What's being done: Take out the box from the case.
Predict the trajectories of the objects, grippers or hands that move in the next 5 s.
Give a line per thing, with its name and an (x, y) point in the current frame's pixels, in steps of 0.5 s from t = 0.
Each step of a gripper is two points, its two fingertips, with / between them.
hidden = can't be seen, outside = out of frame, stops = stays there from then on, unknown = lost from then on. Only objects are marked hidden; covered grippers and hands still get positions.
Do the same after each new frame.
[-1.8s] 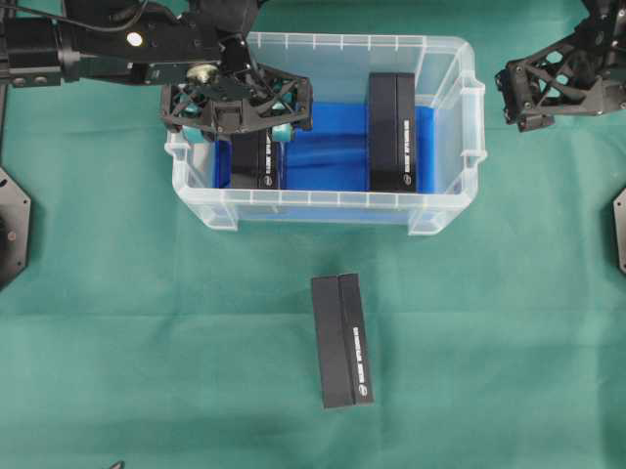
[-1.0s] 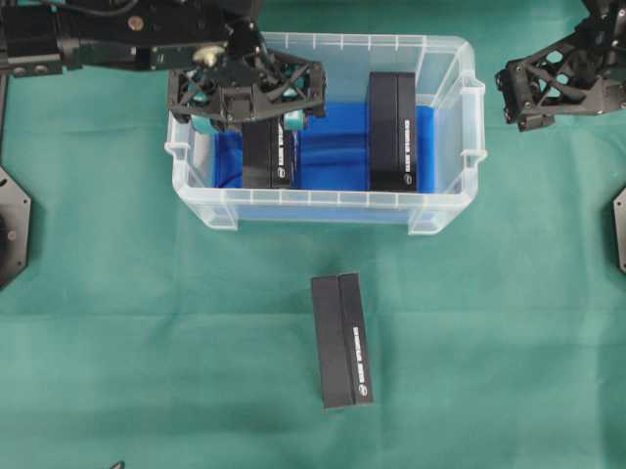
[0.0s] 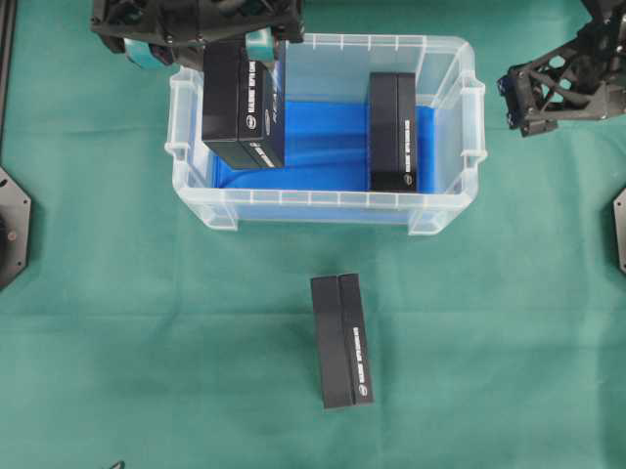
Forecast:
black camera box: (244, 101) (243, 101) (243, 101) (243, 101) (242, 146) (235, 254) (217, 283) (200, 311) (187, 333) (197, 335) (207, 337)
robot's left gripper: (210, 53)/(265, 50) (209, 51)/(264, 49) (209, 51)/(264, 49) (209, 51)/(264, 50) (209, 108)/(266, 110) (200, 222)/(258, 225) (172, 323)/(232, 325) (164, 323)/(223, 325) (151, 320)/(203, 323) (152, 324)/(198, 328) (170, 330)/(212, 334)

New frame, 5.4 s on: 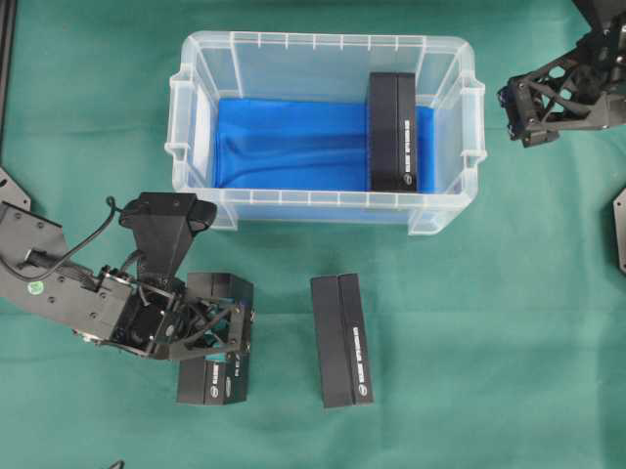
robot's left gripper: (186, 329)/(227, 332) (175, 328)/(239, 333) (178, 333)/(245, 338) (153, 319)/(230, 326) (134, 298)/(215, 305) (77, 305)/(156, 318) (31, 297)/(108, 306) (9, 236)/(84, 239) outside/(63, 161) outside/(59, 136) outside/(59, 136)

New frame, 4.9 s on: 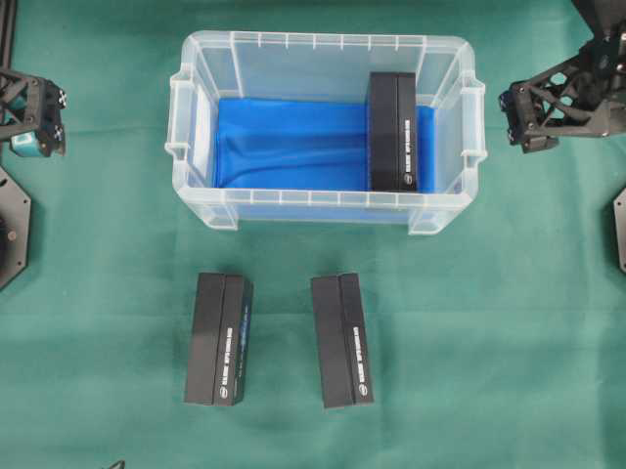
robot's right gripper: (516, 121)/(587, 115) (516, 120)/(587, 116) (499, 119)/(569, 115) (434, 108)/(504, 107) (389, 105)/(458, 104) (375, 106)/(443, 105) (370, 106)/(438, 105) (368, 107)/(436, 106) (368, 107)/(436, 106) (366, 111)/(433, 109) (366, 116)/(432, 113)

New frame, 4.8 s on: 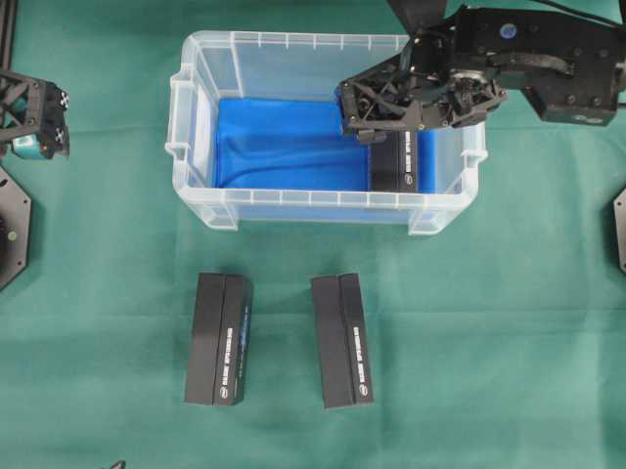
black camera box: (392, 133) (392, 133) (392, 133) (392, 133) (393, 133) (394, 134) (395, 130) (396, 119) (404, 87) (410, 80) (411, 80)
robot's right gripper: (364, 115)/(431, 112) (364, 115)/(429, 113) (360, 119)/(423, 116) (357, 120)/(418, 119) (366, 119)/(414, 119) (367, 122)/(415, 122) (379, 111)/(429, 112) (372, 76)/(427, 79) (380, 50)/(441, 53) (384, 45)/(447, 46) (385, 44)/(447, 46)

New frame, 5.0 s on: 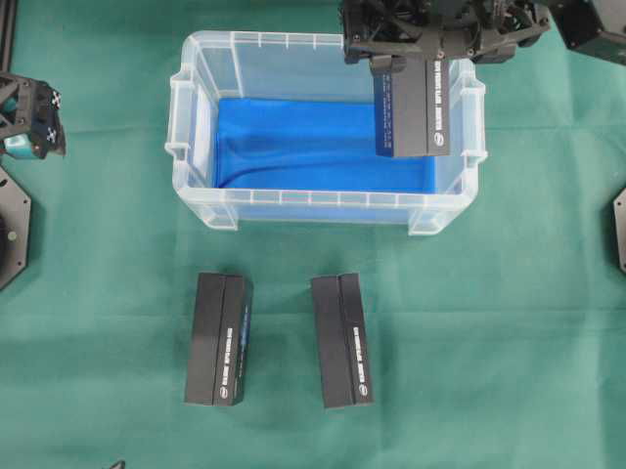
black camera box: (411, 80) (411, 80) (411, 83) (425, 157) (452, 241) (471, 292) (464, 307) (450, 328) (438, 343) (427, 354) (432, 349)
robot's right gripper: (385, 44)/(447, 46) (385, 44)/(447, 46) (385, 45)/(447, 46) (390, 124)/(454, 117) (410, 216)/(476, 206) (440, 271)/(507, 258) (436, 281)/(503, 270) (435, 305)/(498, 294) (413, 330)/(467, 324) (405, 341)/(456, 335) (411, 337)/(482, 329)

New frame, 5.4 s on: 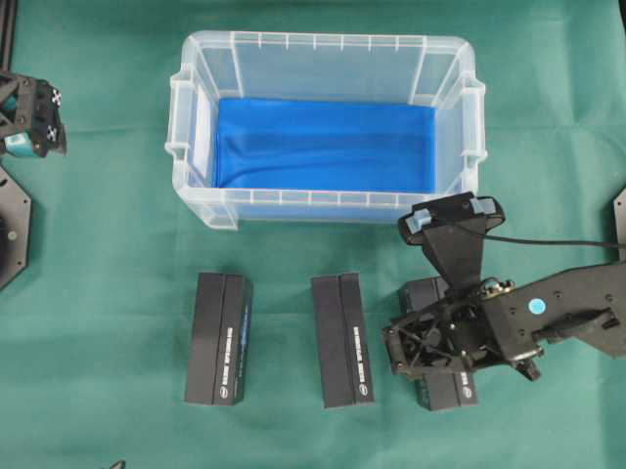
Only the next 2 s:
robot's right gripper: (414, 336)/(483, 328) (415, 334)/(483, 326) (420, 313)/(498, 304) (435, 291)/(517, 284) (459, 288)/(541, 281)

